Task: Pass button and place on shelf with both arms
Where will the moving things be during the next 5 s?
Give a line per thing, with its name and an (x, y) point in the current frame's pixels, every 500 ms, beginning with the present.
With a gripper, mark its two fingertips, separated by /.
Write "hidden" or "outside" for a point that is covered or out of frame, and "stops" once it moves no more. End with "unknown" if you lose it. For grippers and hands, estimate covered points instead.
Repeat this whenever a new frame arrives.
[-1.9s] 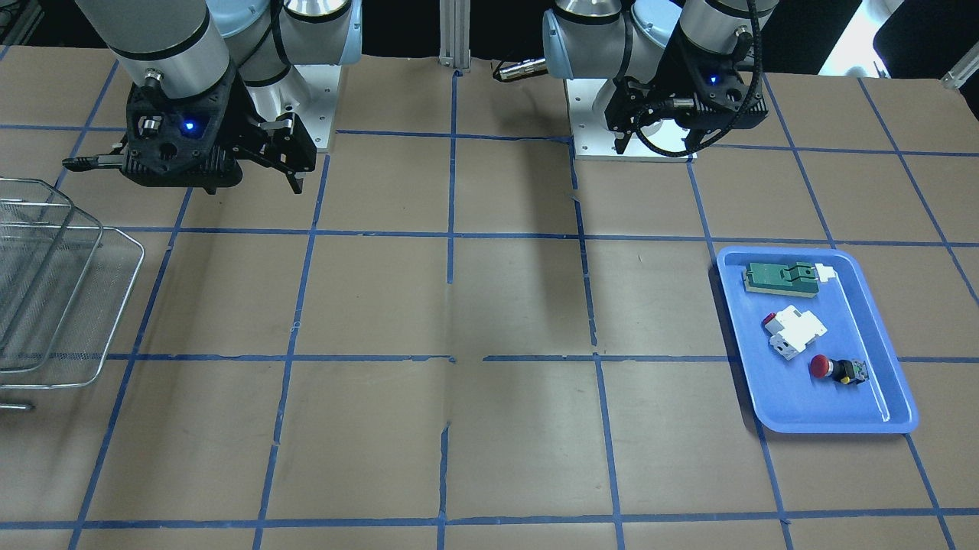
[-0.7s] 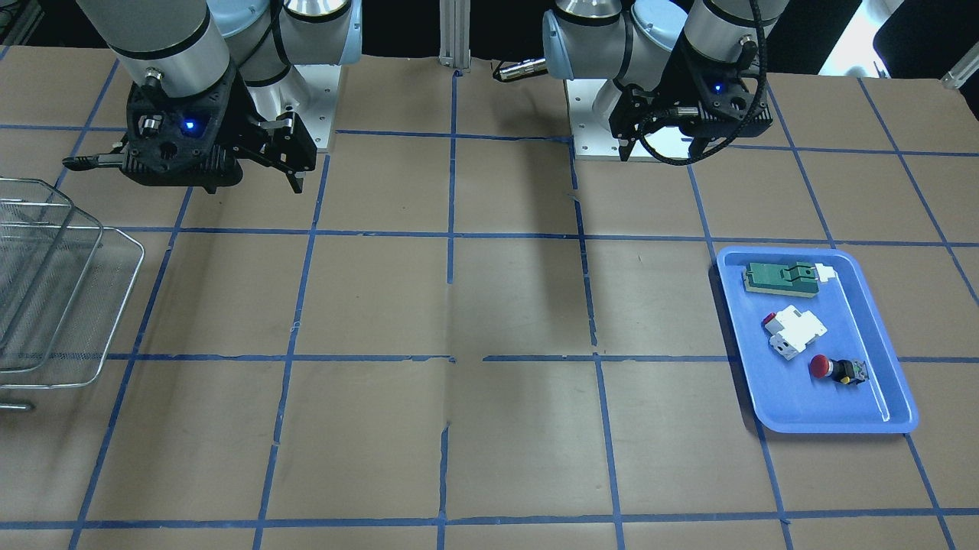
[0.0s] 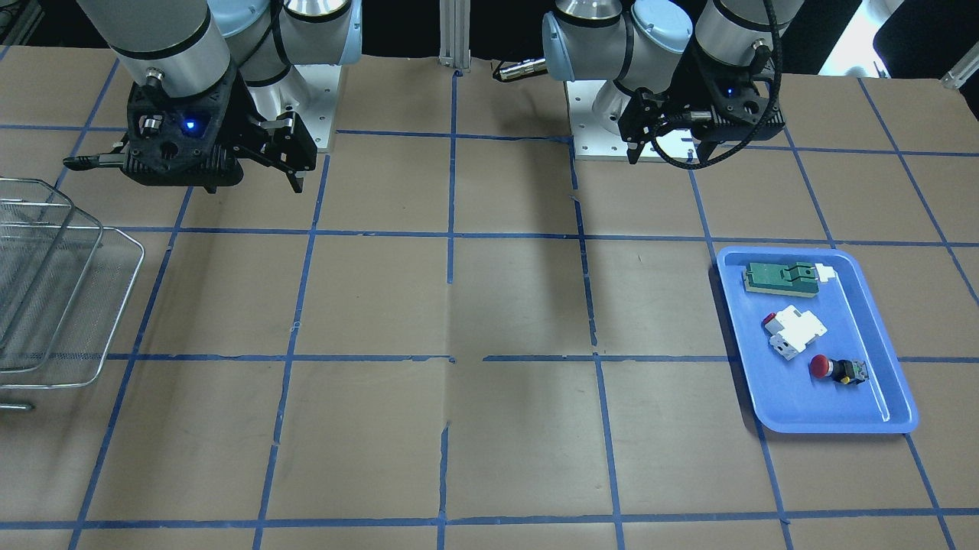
robot's left gripper: (696, 159)/(633, 160) (712, 161)/(650, 164) (744, 176)/(686, 187) (797, 220)/(766, 254) (826, 255)/(818, 300) (856, 298)/(863, 348) (864, 326)/(876, 377) (856, 341)/(869, 392) (847, 344)/(861, 394) (843, 356)/(852, 386) (854, 356)/(861, 379)
robot's right gripper: (296, 187)/(218, 187) (296, 187)/(218, 187) (296, 187)/(218, 187) (296, 187)/(218, 187) (296, 187)/(218, 187) (297, 187)/(218, 187) (296, 187)/(218, 187) (297, 187)/(218, 187) (297, 187)/(218, 187) (296, 187)/(218, 187) (279, 181)/(198, 179)

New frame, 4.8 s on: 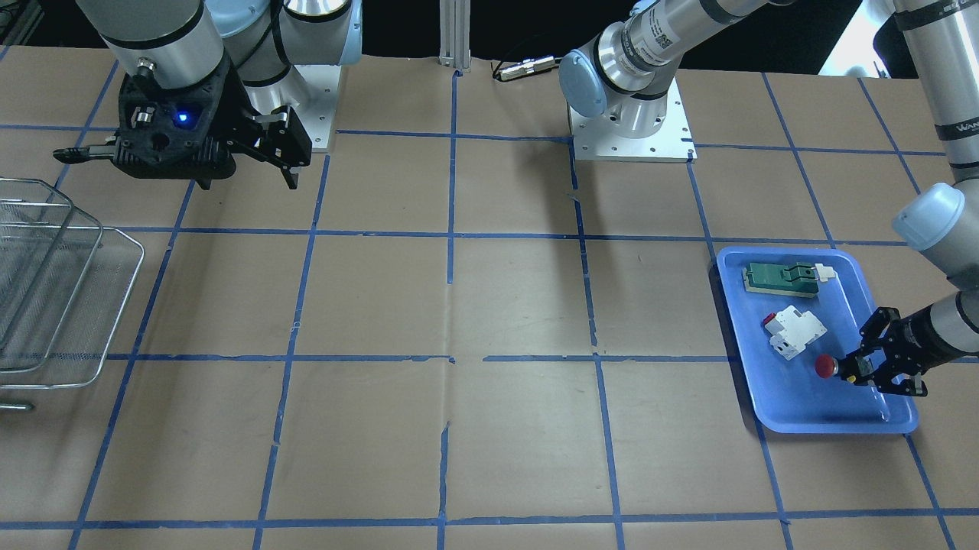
red-capped push button: (843, 368) (808, 343) (730, 314) (573, 279) (433, 245) (398, 224) (362, 203) (346, 194) (340, 191) (334, 189) (328, 189)
robot's left gripper: (849, 360)/(856, 383) (847, 341)/(854, 365) (752, 312)/(759, 338) (567, 278)/(571, 305) (450, 236)/(451, 261) (410, 211)/(411, 235) (381, 196)/(381, 220) (372, 190)/(372, 214) (371, 188)/(371, 212) (367, 183)/(367, 207) (354, 168)/(356, 198)
robot's right gripper: (290, 184)/(211, 183) (222, 180)/(137, 171) (100, 204)/(25, 189) (130, 227)/(82, 230) (208, 176)/(186, 203) (221, 168)/(214, 205) (274, 172)/(265, 200) (331, 161)/(316, 190) (343, 163)/(329, 188) (346, 172)/(338, 185) (345, 174)/(339, 185)

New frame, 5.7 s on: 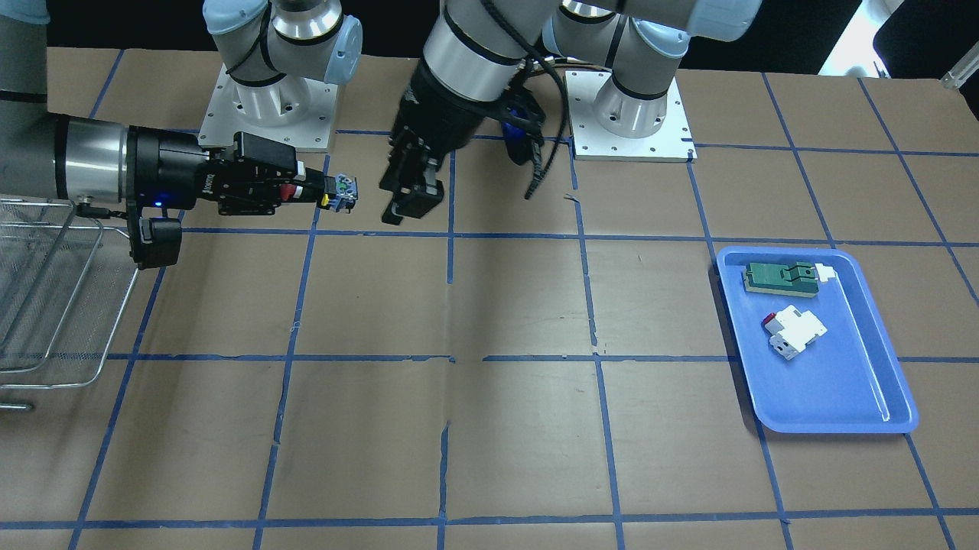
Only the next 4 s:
red-capped push button: (320, 192) (198, 248) hidden hidden hidden hidden hidden hidden hidden
robot's left gripper: (390, 189)/(392, 220) (544, 255)/(537, 283) (682, 233)/(644, 257) (721, 178)/(654, 189) (735, 162)/(665, 169) (716, 162)/(647, 163) stops
robot's right gripper: (327, 183)/(319, 195) (217, 243)/(197, 253) (16, 262)/outside outside outside outside (94, 164)/(6, 173) (260, 142)/(176, 143) (288, 147)/(206, 143)

